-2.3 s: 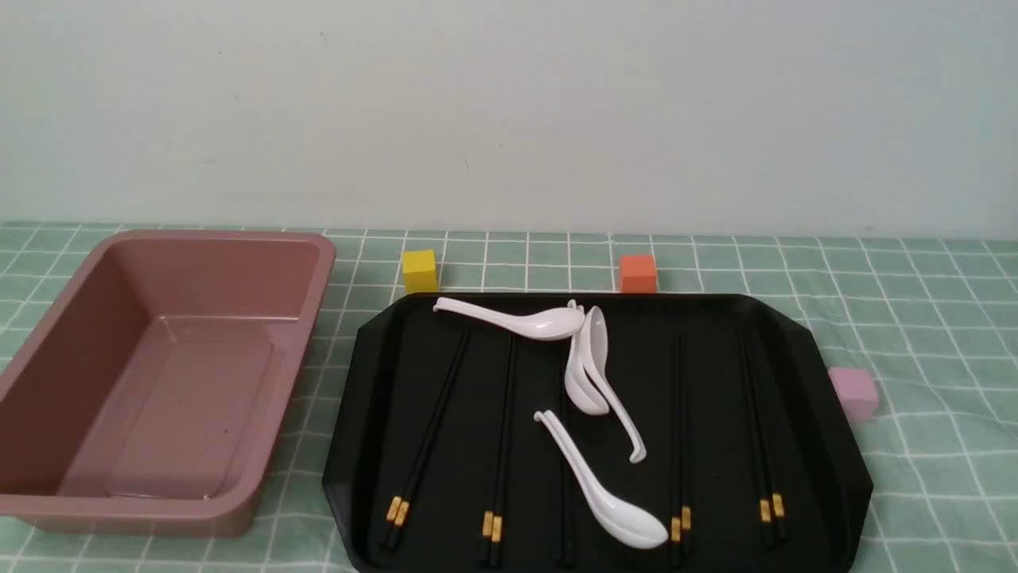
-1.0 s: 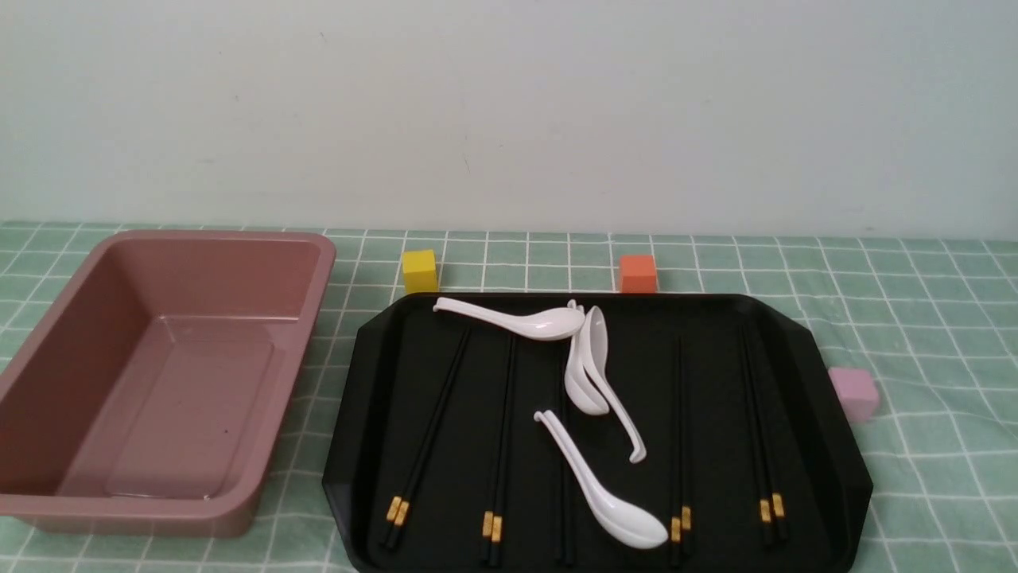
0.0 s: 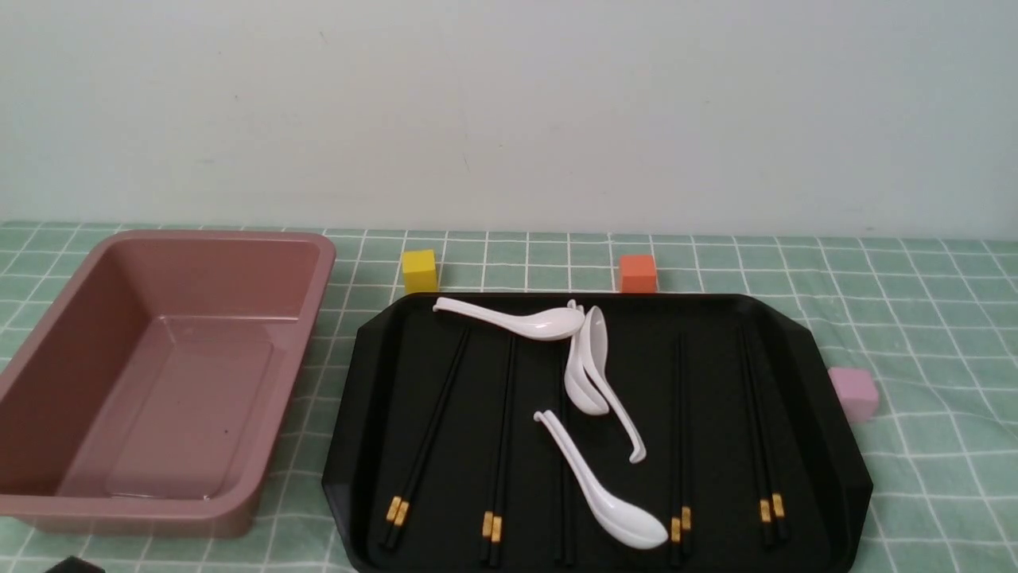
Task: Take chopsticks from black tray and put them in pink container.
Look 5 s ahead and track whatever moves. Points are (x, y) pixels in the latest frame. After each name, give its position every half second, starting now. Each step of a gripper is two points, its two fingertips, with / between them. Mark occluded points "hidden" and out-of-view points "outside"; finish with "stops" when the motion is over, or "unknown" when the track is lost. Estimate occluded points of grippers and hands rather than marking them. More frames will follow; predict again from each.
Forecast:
black chopstick with gold band: (426, 433) (426, 433) (426, 433) (426, 433) (426, 433) (426, 433) (426, 433) (426, 433) (426, 433) (425, 436) (436, 357)
black chopstick with gold band: (433, 436) (433, 436) (433, 436) (433, 436) (433, 436) (433, 436) (433, 436) (433, 436) (433, 436) (433, 439) (445, 360)
robot's left gripper: outside (22, 460)/(22, 460) (214, 544)/(214, 544) (386, 450)/(394, 451) (408, 439)/(452, 450) (410, 463)/(449, 477) (416, 466)/(436, 473) (423, 452)/(432, 454) (391, 452)/(436, 457) (416, 457)/(435, 459) (429, 385)/(445, 384)

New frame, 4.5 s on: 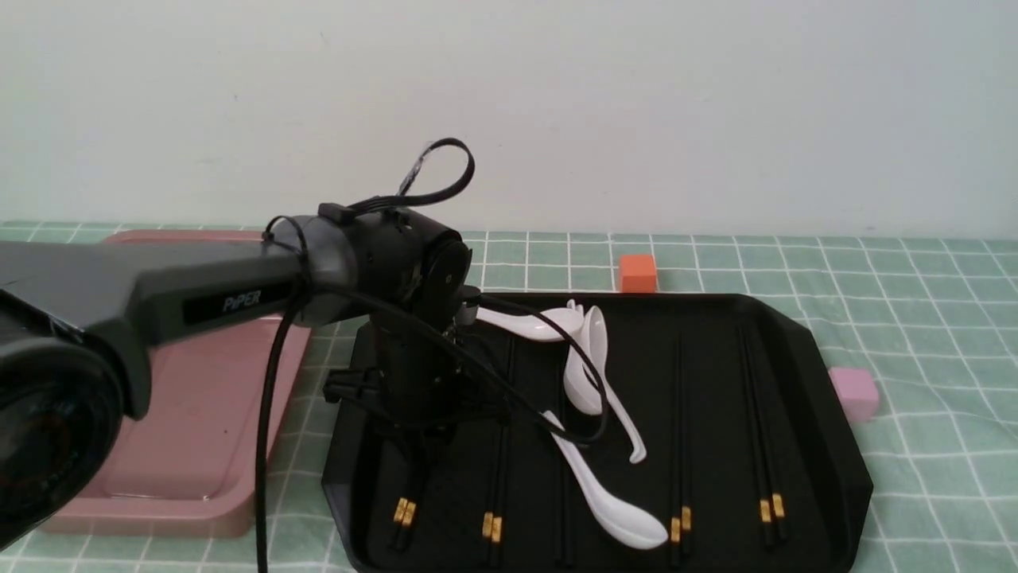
black chopstick with gold band: (425, 436) (436, 357) (253, 342) (160, 349) (170, 380) (180, 411) stops
black chopstick with gold band: (433, 439) (445, 360) (263, 345) (174, 352) (194, 384) (213, 415) stops
robot's left gripper: (416, 457)/(435, 459) (429, 385)/(445, 384) (157, 280)/(175, 277) (166, 380)/(184, 378) (129, 353)/(160, 348) (30, 335)/(30, 335) outside outside outside outside outside

